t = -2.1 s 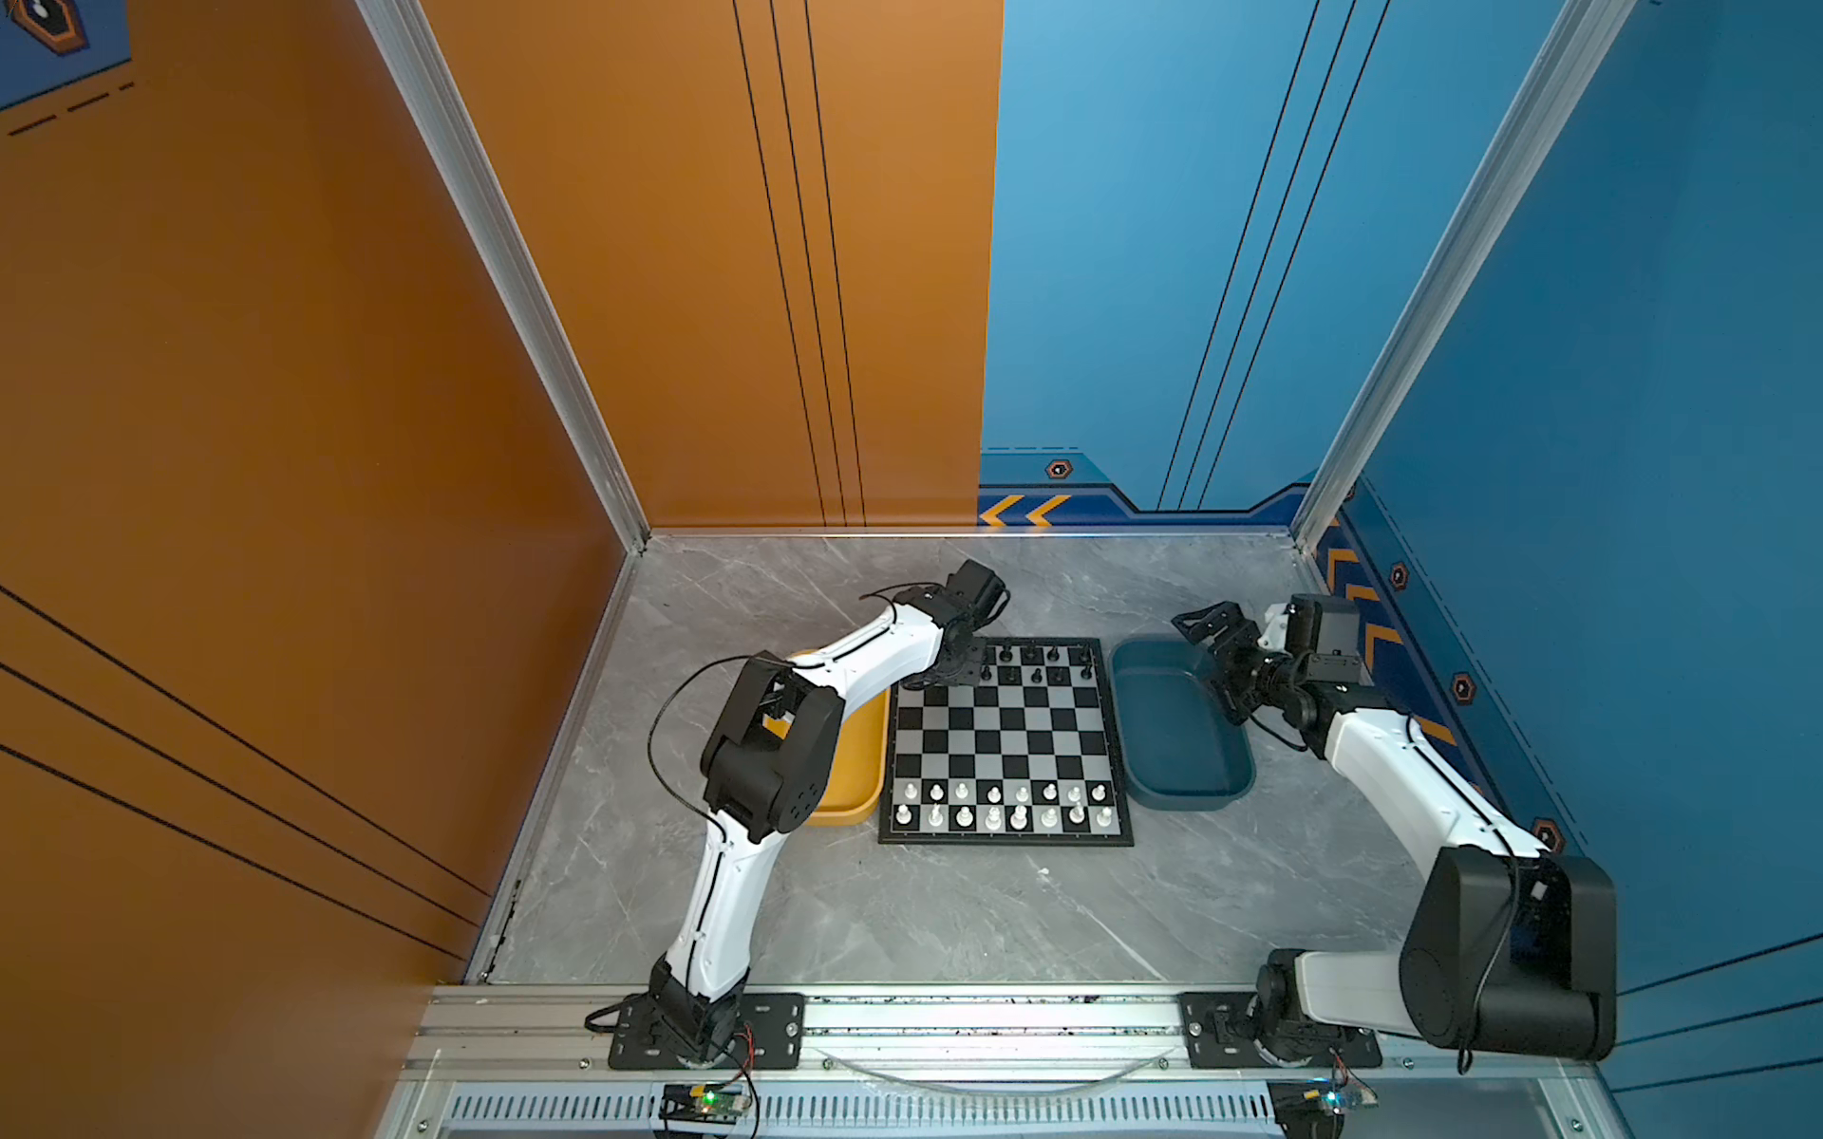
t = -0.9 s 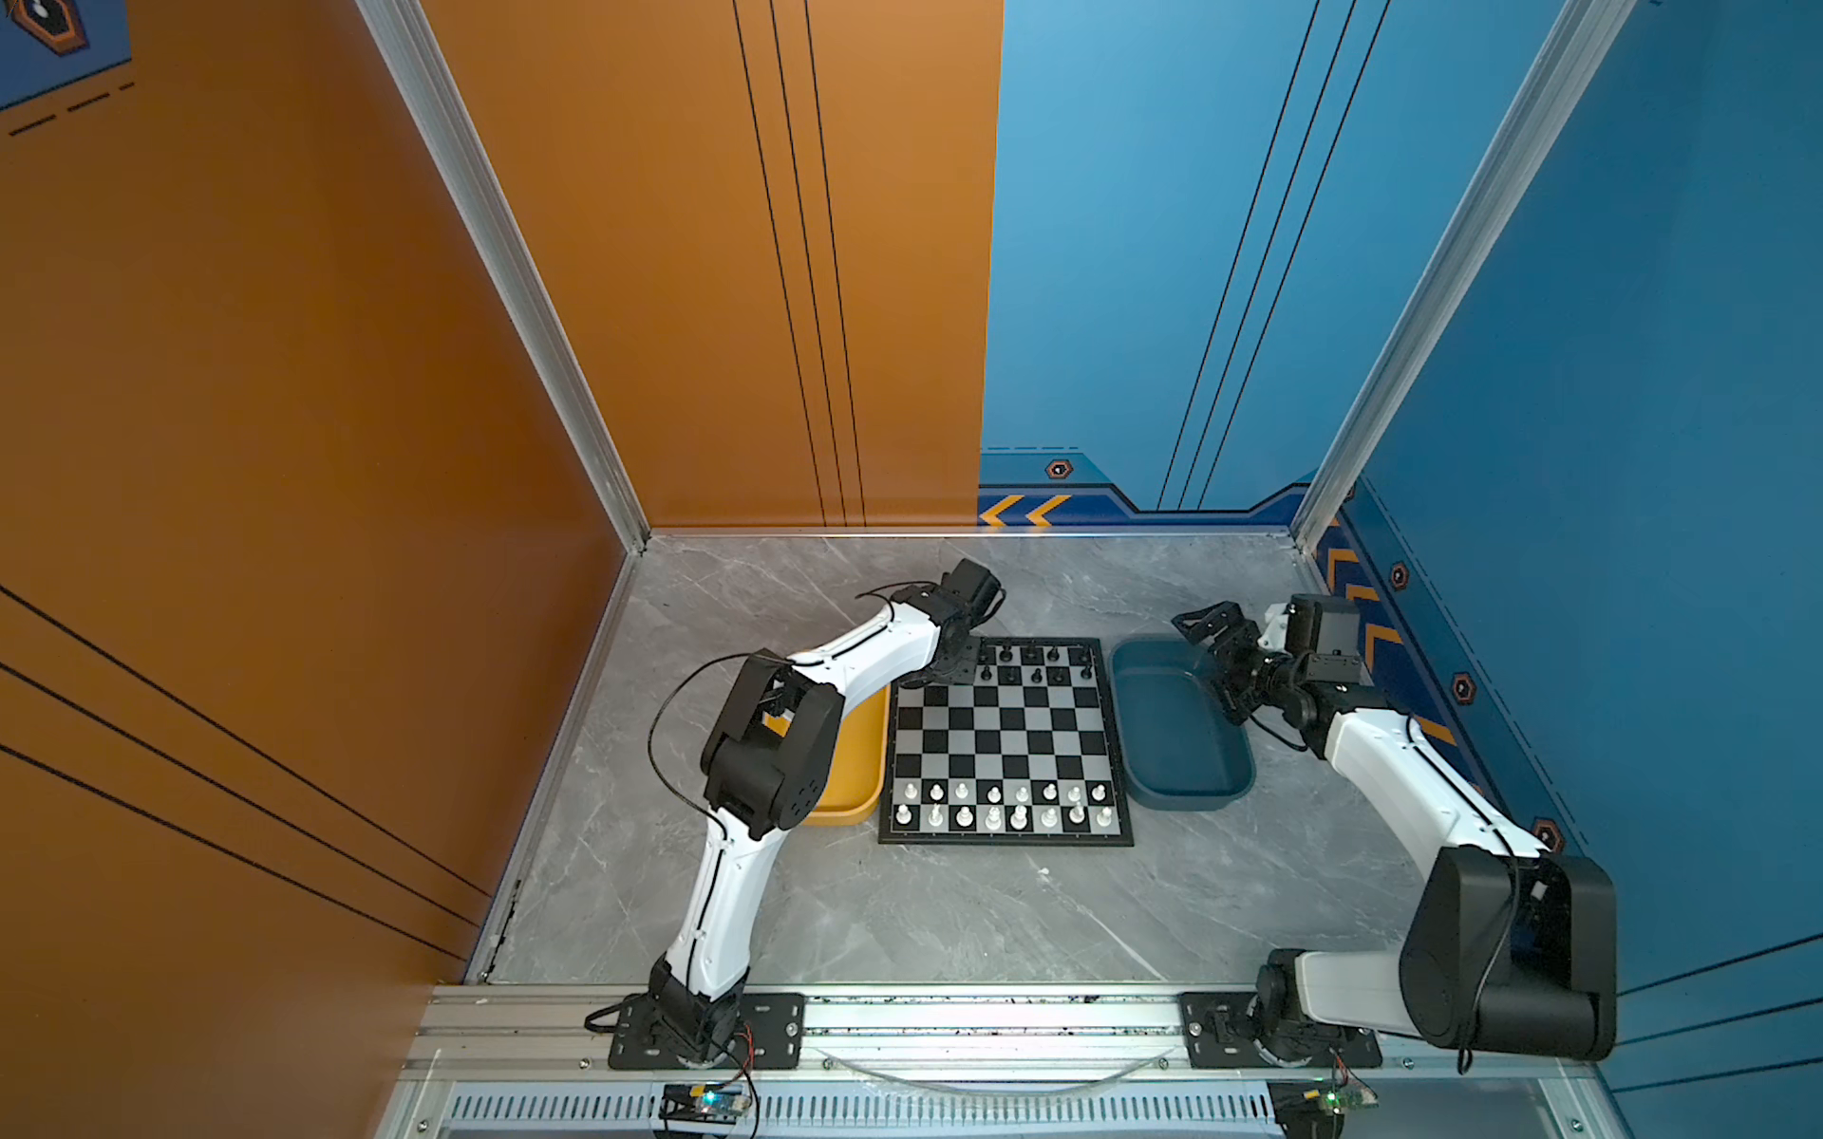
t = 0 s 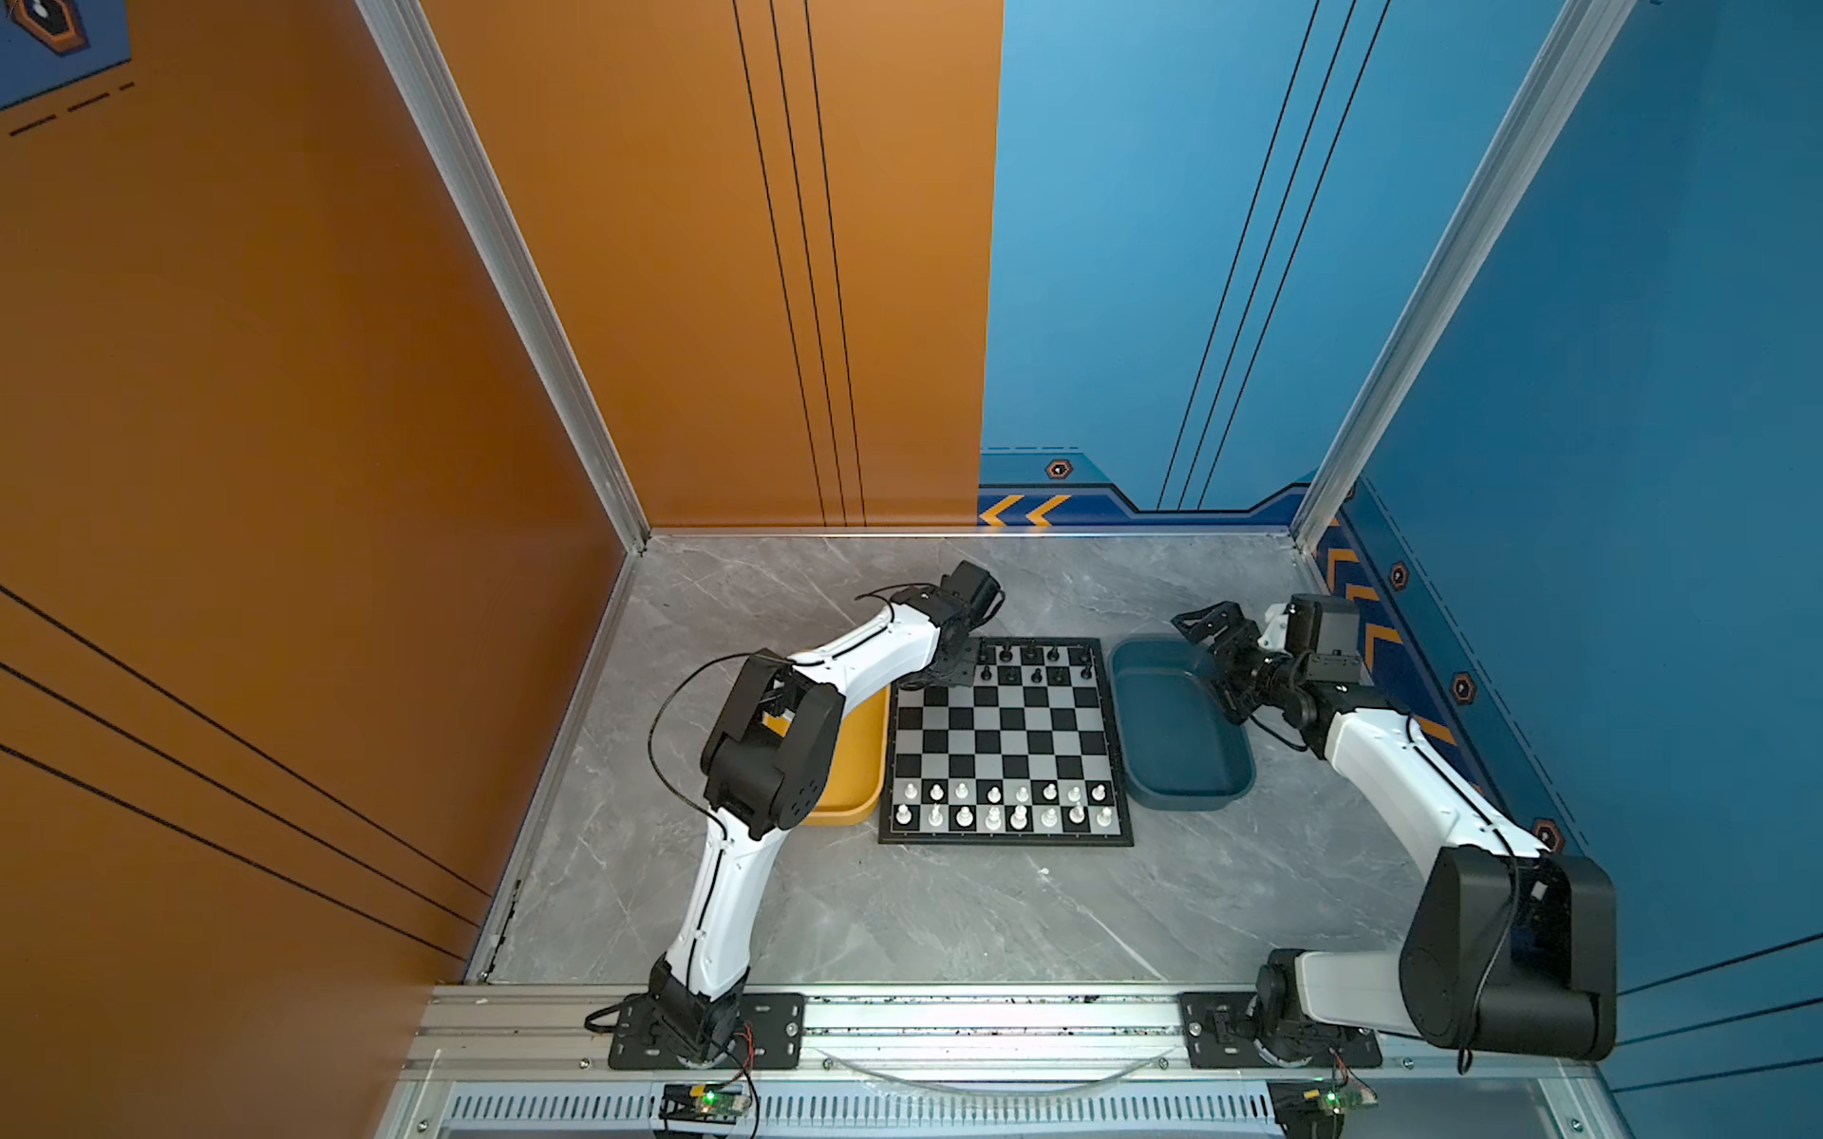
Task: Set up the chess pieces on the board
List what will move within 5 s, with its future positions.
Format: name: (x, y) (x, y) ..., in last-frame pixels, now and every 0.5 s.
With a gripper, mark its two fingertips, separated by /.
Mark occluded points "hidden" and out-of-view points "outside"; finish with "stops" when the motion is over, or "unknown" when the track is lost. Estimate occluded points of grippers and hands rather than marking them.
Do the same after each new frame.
robot's left gripper: (933, 669)/(943, 671) (931, 670)/(945, 673) (926, 673)/(944, 677) (874, 645)/(905, 648) (822, 686)/(849, 686) (827, 696)/(850, 696) (834, 692)/(850, 691) stops

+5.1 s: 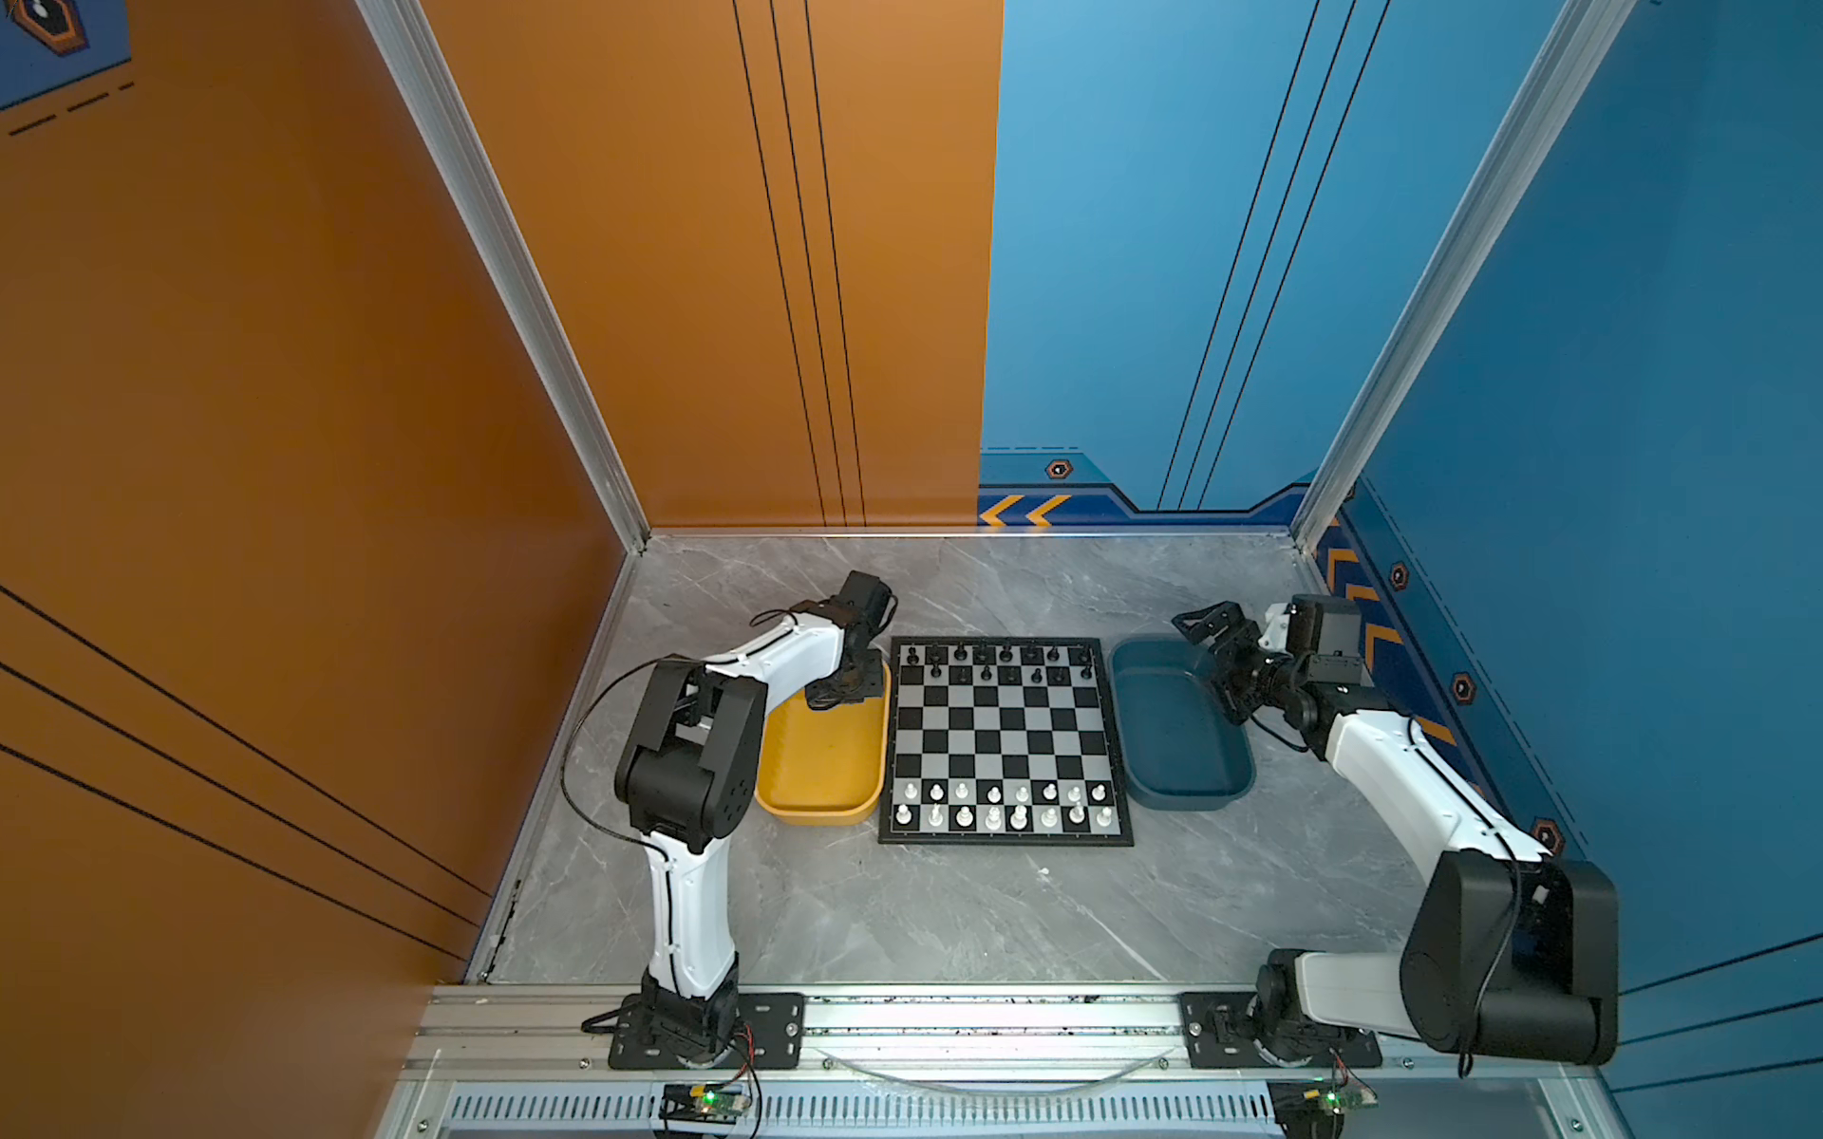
robot's left gripper: (845, 694)/(848, 694) (847, 675)/(850, 675) (898, 652)/(901, 652) (912, 676)/(916, 676) (915, 674)/(918, 674) (915, 672)/(918, 672) (910, 674)/(921, 674) (905, 674)/(926, 675) (905, 655)/(932, 657) (834, 609)/(900, 615) (698, 680)/(777, 670)
robot's right gripper: (1176, 619)/(1202, 677) (1176, 619)/(1202, 677) (1176, 619)/(1202, 677) (1179, 620)/(1205, 678) (1180, 620)/(1206, 678) (1180, 620)/(1206, 678) (1180, 620)/(1206, 678) (1180, 620)/(1206, 678) (1180, 620)/(1206, 678) (1187, 613)/(1213, 669) (1273, 633)/(1333, 676)

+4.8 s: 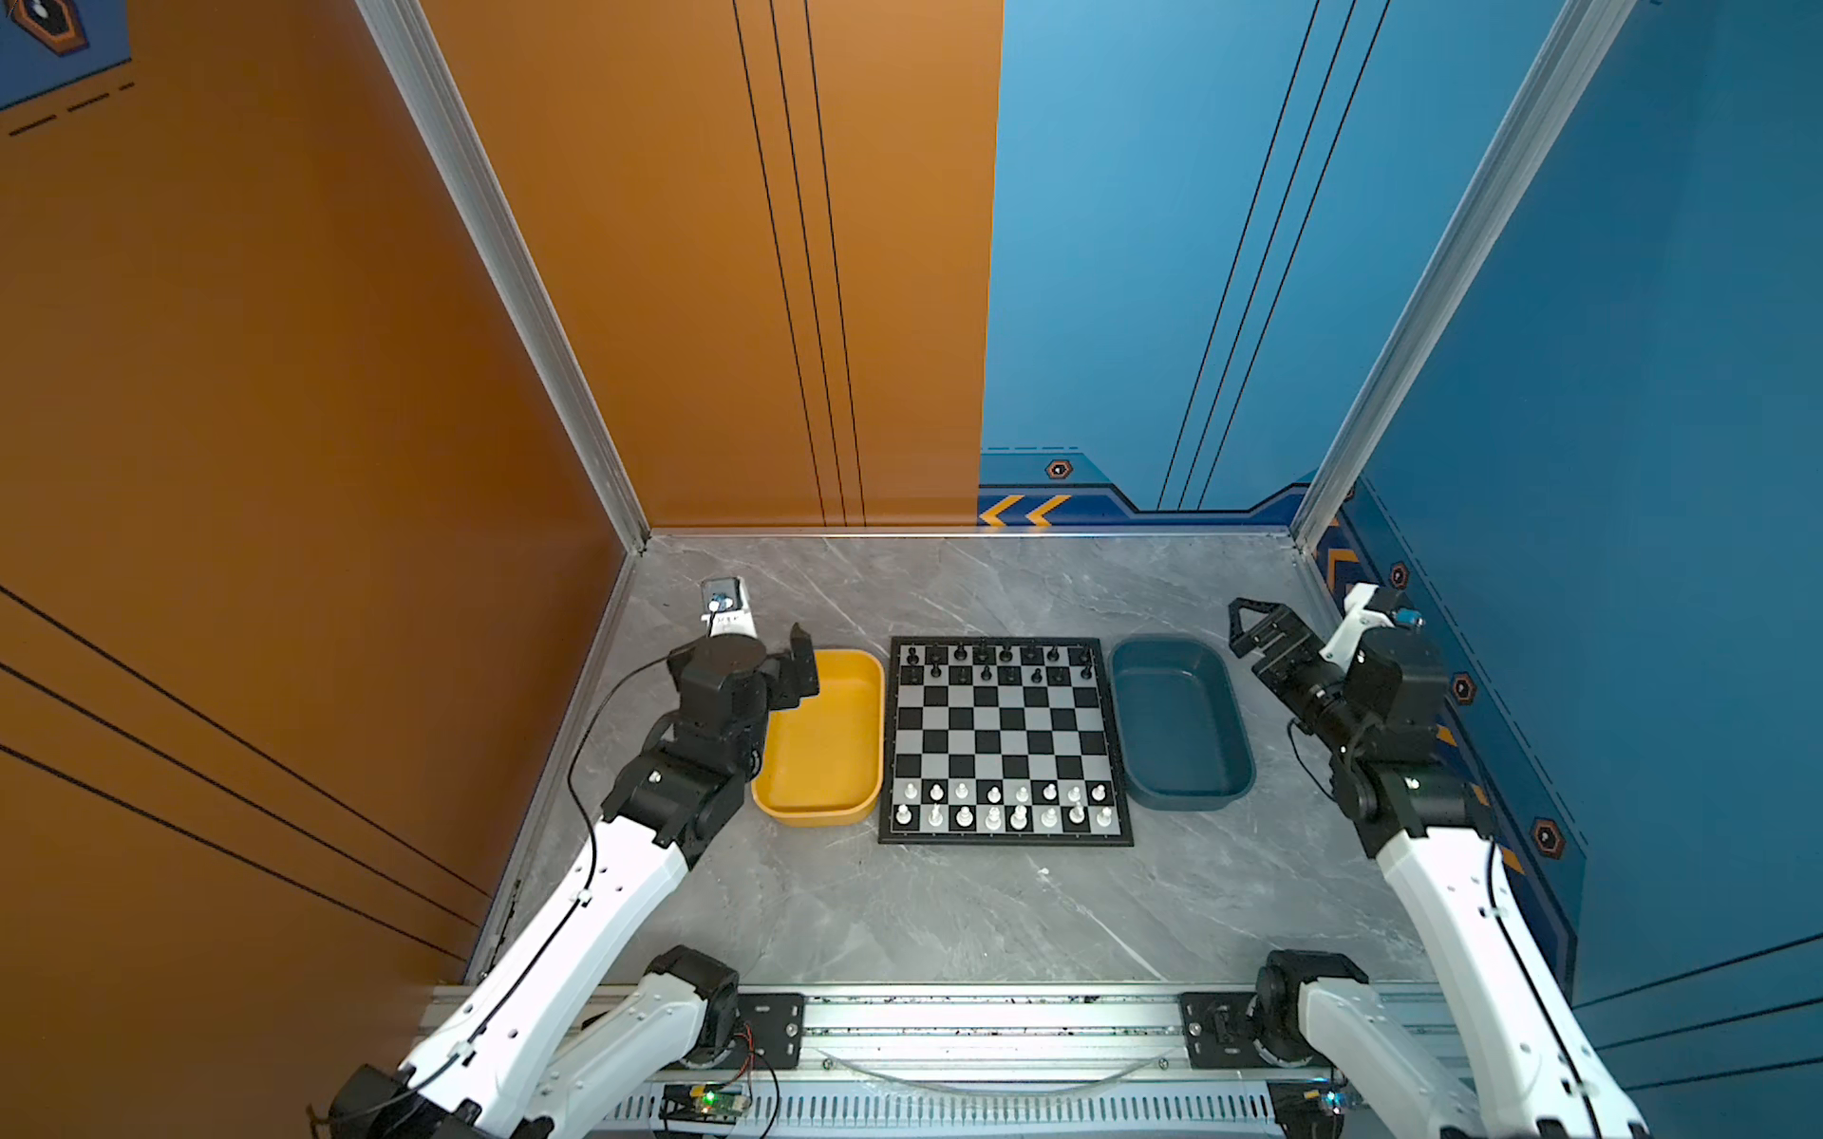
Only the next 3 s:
robot's left gripper: (717, 641)/(799, 632) (685, 714)/(759, 700) (698, 705)/(769, 696) (713, 700)/(782, 696) (718, 688)/(787, 685) stops
robot's right gripper: (1235, 604)/(1281, 650) (1268, 671)/(1342, 710) (1218, 682)/(1293, 706) (1195, 680)/(1269, 693) stops

